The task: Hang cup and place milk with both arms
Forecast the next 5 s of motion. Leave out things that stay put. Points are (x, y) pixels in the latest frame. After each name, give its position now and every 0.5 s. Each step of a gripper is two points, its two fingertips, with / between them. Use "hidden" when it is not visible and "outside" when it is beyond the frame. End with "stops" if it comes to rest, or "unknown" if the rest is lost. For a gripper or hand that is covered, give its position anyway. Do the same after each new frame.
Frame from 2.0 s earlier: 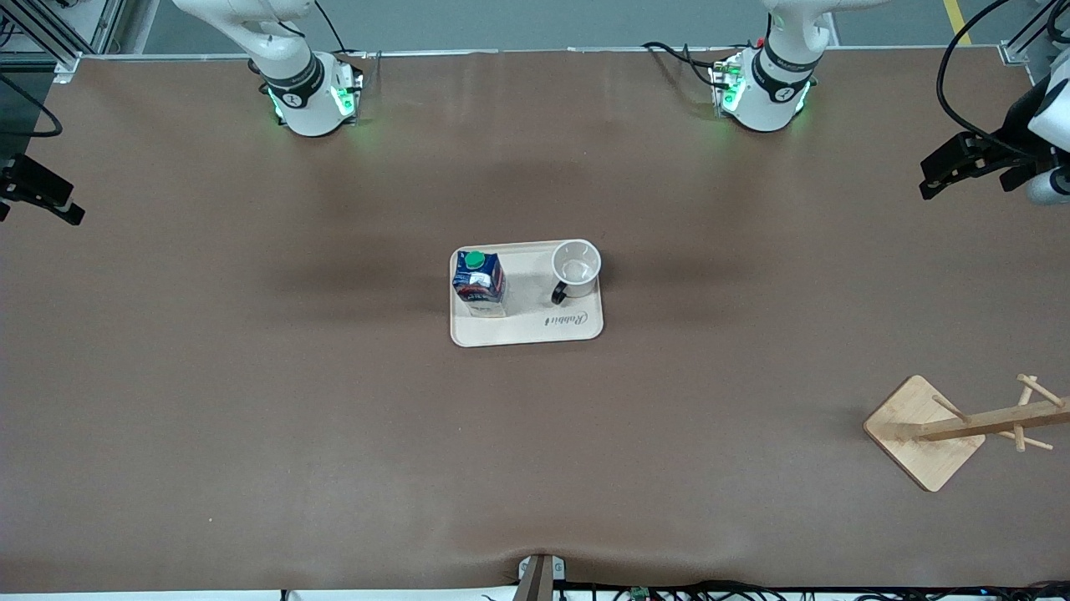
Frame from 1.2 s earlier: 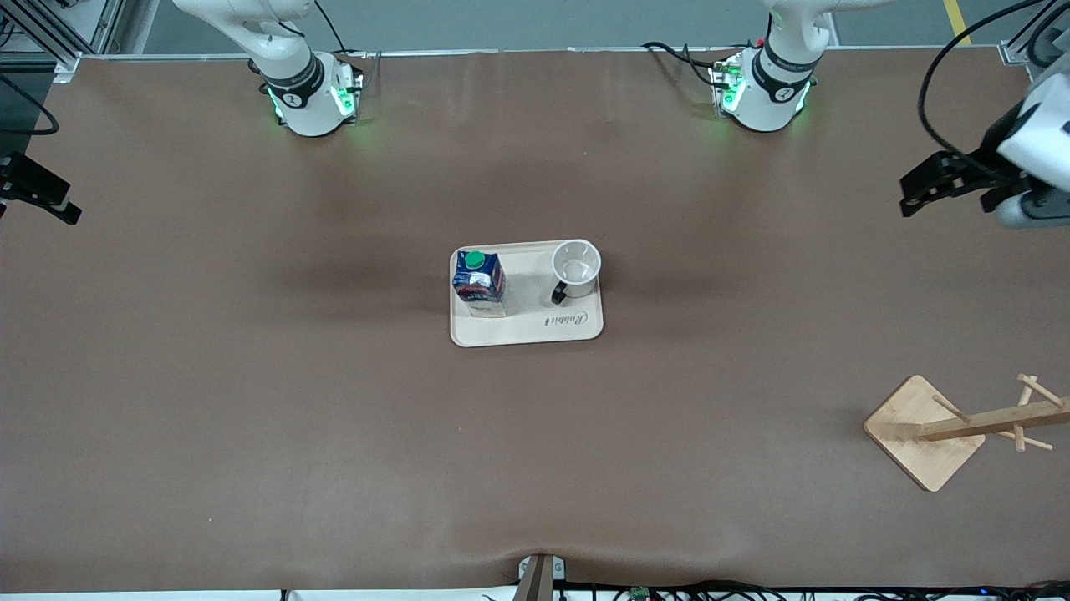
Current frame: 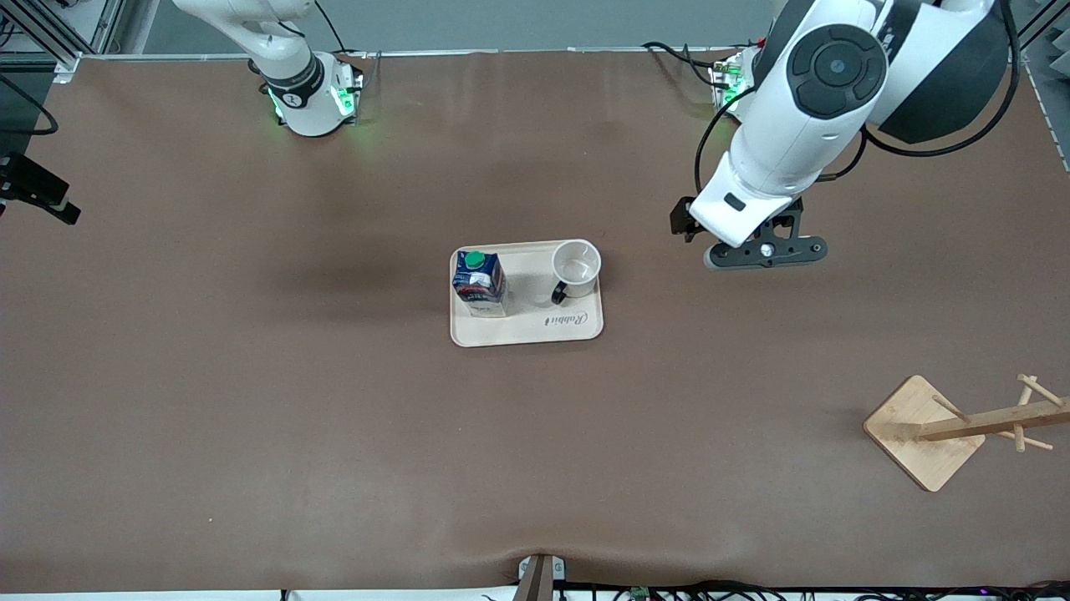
white smiley mug: (573, 270) (573, 270) (573, 270) (573, 270) (573, 270) (573, 270) (573, 271) (572, 273) (571, 275) (620, 285) (713, 302)
robot's left gripper: (690, 234)/(753, 230) (683, 245)/(745, 241) (679, 244)/(741, 239) (672, 242)/(733, 238) (656, 251)/(716, 248) (596, 261)/(649, 261) (575, 262)/(621, 271) (575, 265)/(610, 280) (581, 274)/(586, 276) (592, 283)/(595, 285) (713, 301)/(717, 302)
robot's right gripper: (2, 214)/(73, 218) (2, 214)/(73, 218) (2, 214)/(73, 218) (2, 214)/(73, 218) (6, 217)/(77, 221) (7, 218)/(78, 222) (11, 221)/(81, 225) (30, 234)/(97, 237) (81, 258)/(145, 257) (135, 276)/(188, 274) (177, 270)/(231, 263)

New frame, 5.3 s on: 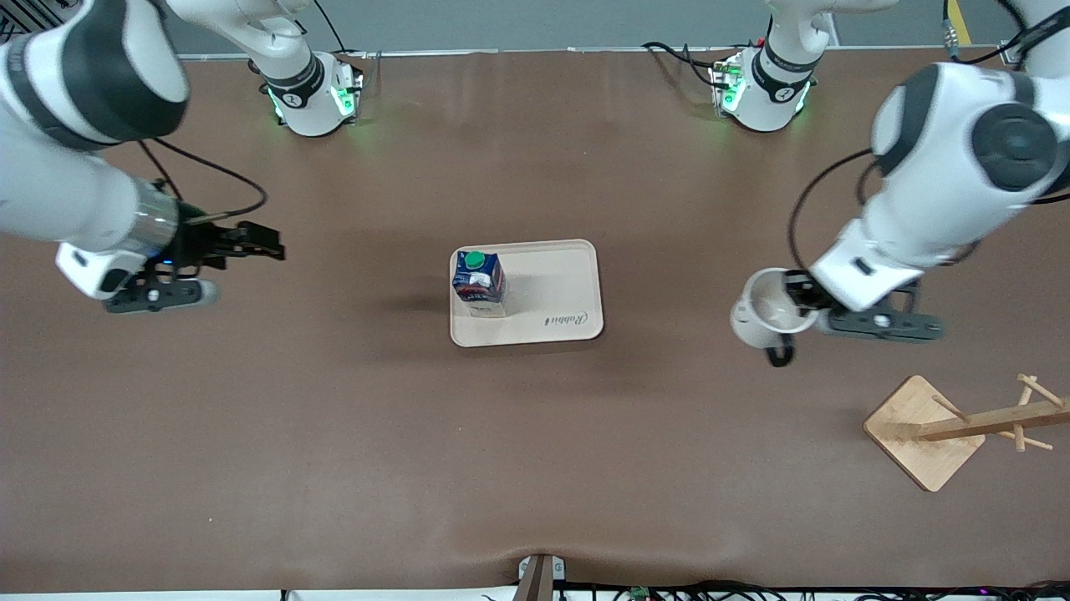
white smiley mug: (771, 312) (890, 302) (957, 300) (982, 317) (1003, 332) (1009, 338) (1005, 417) (1005, 382) (1003, 389) stops
blue and white milk carton: (480, 282) (480, 282) (480, 282) (485, 282) (490, 281) (391, 273) (230, 304) (221, 302) (229, 288) (235, 283) (236, 272)
robot's left gripper: (805, 310)/(809, 310) (927, 304)/(931, 304) (989, 300)/(993, 301) (1039, 316)/(1044, 317) (1040, 334)/(1044, 335) (1045, 339)/(1049, 340) (1039, 342)/(1068, 349) (1047, 321)/outside (988, 318)/(1051, 298) (1012, 274)/outside (1039, 218)/outside
robot's right gripper: (230, 262)/(285, 254) (326, 266)/(379, 265) (430, 251)/(481, 253) (454, 279)/(502, 281) (466, 282)/(503, 282) (377, 263)/(417, 266) (187, 316)/(223, 316) (181, 306)/(214, 307) (191, 291)/(222, 292) (200, 287)/(231, 288) (184, 289)/(230, 291)

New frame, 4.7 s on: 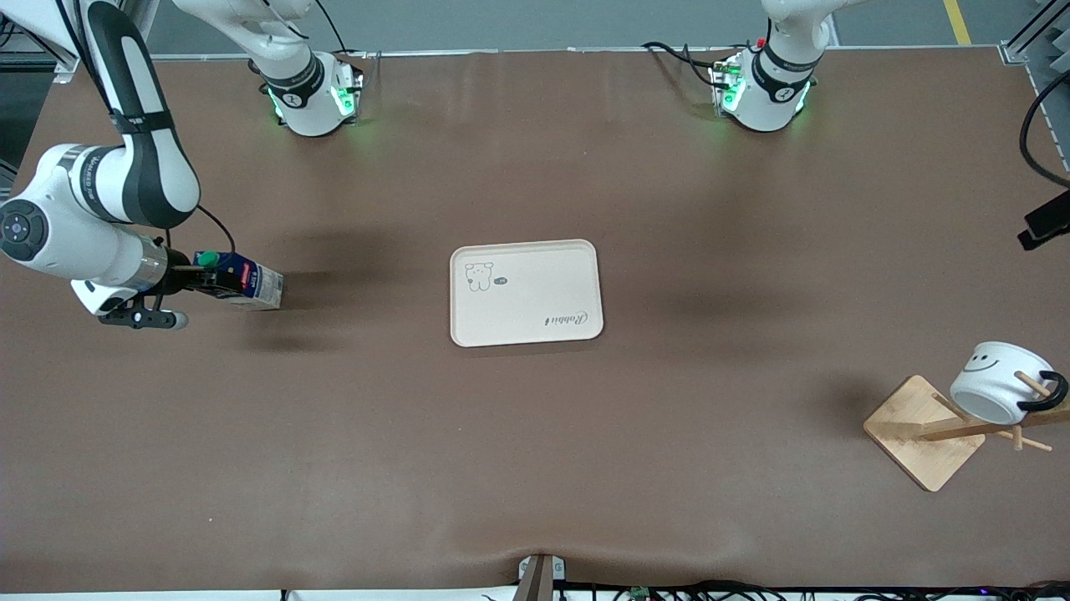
robot's left gripper: (1025, 245)/outside (1013, 204)/outside (970, 186)/(1044, 178) (915, 181)/(989, 175) (916, 176)/(991, 170) (912, 175)/(986, 170) (910, 180)/(983, 174) stops
robot's right gripper: (193, 285)/(236, 288) (162, 295)/(211, 298) (94, 307)/(154, 307) (56, 254)/(123, 253) (52, 210)/(119, 209) (52, 210)/(120, 208) (49, 210)/(117, 209) (30, 206)/(100, 206) stops

